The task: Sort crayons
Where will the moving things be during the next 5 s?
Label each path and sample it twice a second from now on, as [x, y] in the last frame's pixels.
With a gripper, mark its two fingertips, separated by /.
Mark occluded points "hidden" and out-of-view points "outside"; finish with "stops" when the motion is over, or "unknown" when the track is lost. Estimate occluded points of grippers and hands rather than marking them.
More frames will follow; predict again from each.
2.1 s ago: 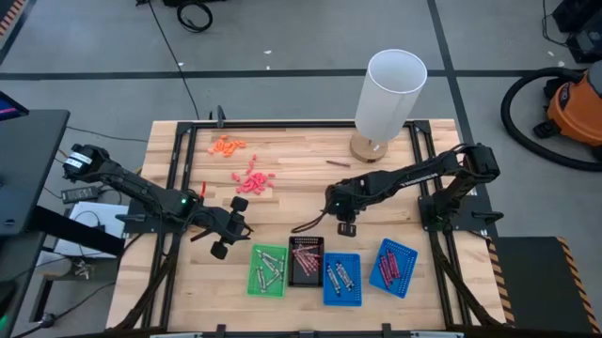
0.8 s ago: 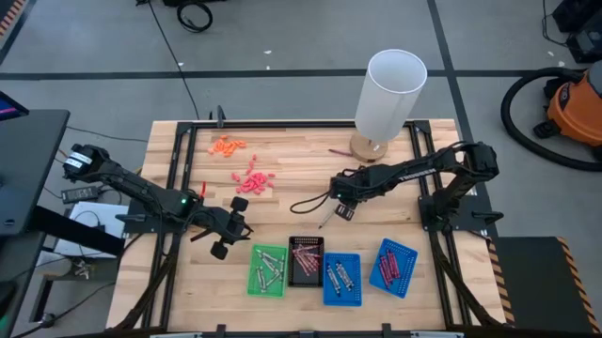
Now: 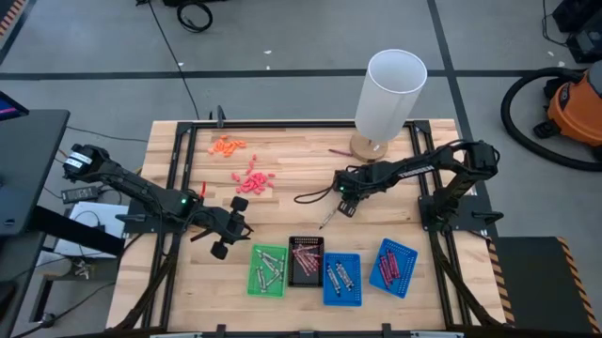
robot's right gripper: [347, 197]/[351, 191] [349, 195]/[353, 188] [350, 190]/[354, 183] [354, 181]/[358, 175] [355, 183]/[356, 182] [348, 187]/[349, 186] [337, 199]/[338, 198] [329, 223]/[330, 221] [328, 253]/[328, 252] [338, 272]/[339, 270] [341, 277]/[342, 275]

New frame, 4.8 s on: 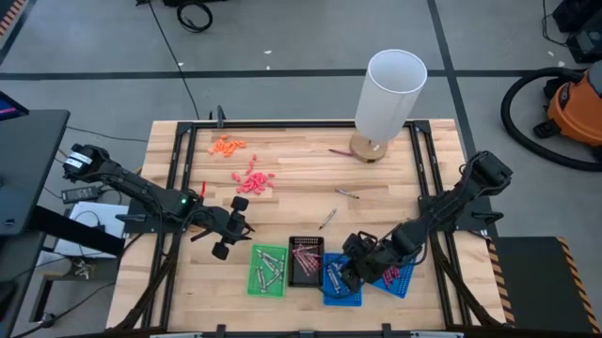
dark pink crayon: [340, 152] [340, 152] [340, 152] [340, 152] [340, 152] hidden hidden [340, 152] [340, 152] [339, 158] [337, 165]
robot's right gripper: [341, 271]/[342, 269] [340, 278]/[342, 275] [340, 269]/[343, 265] [324, 229]/[327, 224] [311, 191]/[314, 186] [315, 168]/[318, 165] [324, 159]/[328, 154] [326, 157]/[334, 150] [328, 158]/[336, 151] [329, 159]/[331, 157] [329, 162]/[330, 161]

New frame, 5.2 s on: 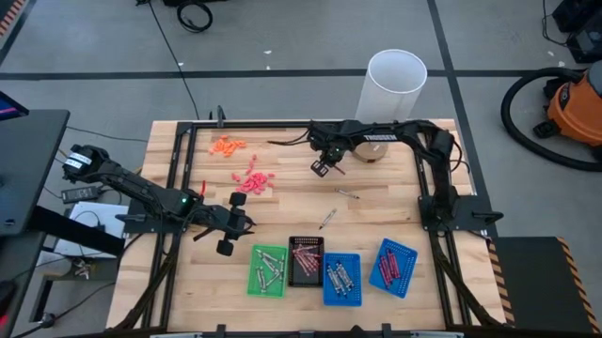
dark pink crayon: [336, 167] [330, 185] [343, 222] hidden hidden hidden hidden [389, 269] stops
robot's right gripper: [327, 163]/[328, 162] [321, 180]/[322, 178] [329, 214]/[330, 212] [352, 243]/[354, 241] [382, 258]/[384, 257] [389, 262]/[391, 262] [386, 263]/[392, 261] [374, 228]/[379, 226] [360, 205]/[364, 201] [352, 198]/[356, 193] [346, 195]/[350, 189]

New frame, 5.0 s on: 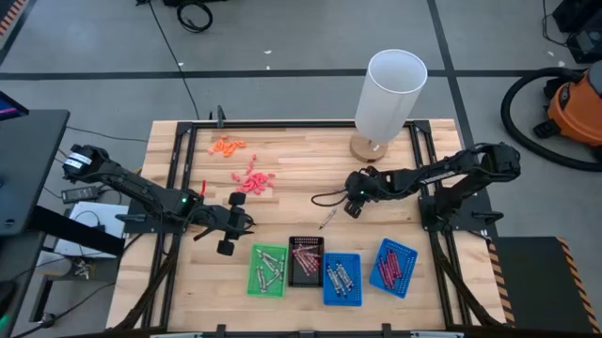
grey crayon: [347, 194] [347, 194] [347, 194] [346, 201] hidden hidden [342, 260] [339, 271] [340, 271] hidden [342, 276]
robot's right gripper: [346, 195]/[350, 189] [344, 196]/[347, 192] [346, 196]/[347, 195] [343, 205]/[343, 204] [328, 221]/[328, 220] [333, 251]/[334, 250] [336, 265]/[337, 264] [337, 278]/[338, 277] [339, 277]/[340, 276] [339, 278]/[342, 274] [336, 252]/[338, 247]

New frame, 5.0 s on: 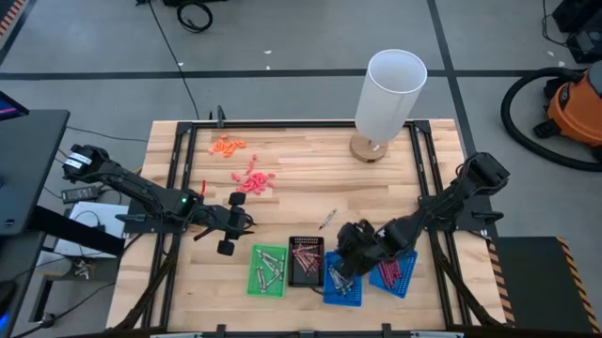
grey crayon: [327, 220] [327, 220] [327, 220] [327, 218] [324, 214] [319, 216] [314, 219] [311, 223] [322, 240] [334, 257] [341, 267]
robot's left gripper: [255, 225]/[254, 232] [255, 225]/[254, 232] [255, 225]/[254, 232] [255, 225]/[254, 232] [255, 225]/[253, 232] [254, 225]/[253, 232] [254, 225]/[253, 232] [255, 225]/[253, 232] [259, 226]/[258, 232] [264, 225]/[262, 231] [265, 219]/[264, 225]
robot's right gripper: [336, 252]/[338, 247] [329, 227]/[331, 222] [326, 219]/[326, 212] [327, 219]/[326, 211] [327, 218]/[326, 212] [323, 214]/[323, 213] [318, 214]/[318, 212] [312, 225]/[312, 222] [320, 245]/[320, 243] [336, 265]/[336, 263] [343, 268]/[344, 267]

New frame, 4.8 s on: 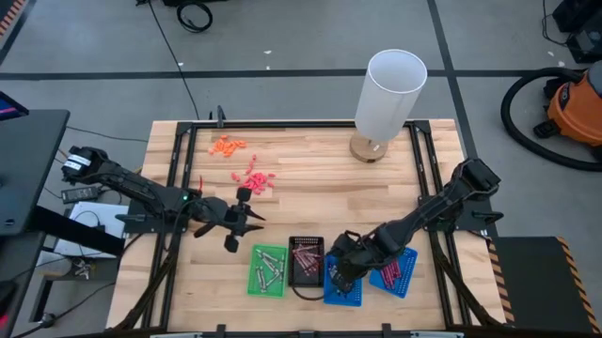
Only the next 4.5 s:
robot's left gripper: [265, 220]/[263, 227] [265, 219]/[264, 225] [264, 220]/[263, 227] [263, 201]/[262, 208] [253, 175]/[254, 182] [239, 163]/[241, 169] [228, 158]/[231, 164] [229, 166]/[231, 172] stops
robot's right gripper: [343, 272]/[344, 270] [344, 265]/[346, 264] [338, 256]/[343, 251] [332, 208]/[335, 201] [342, 167]/[345, 161] [359, 151]/[362, 146] [379, 143]/[382, 138] [388, 148]/[391, 144] stops

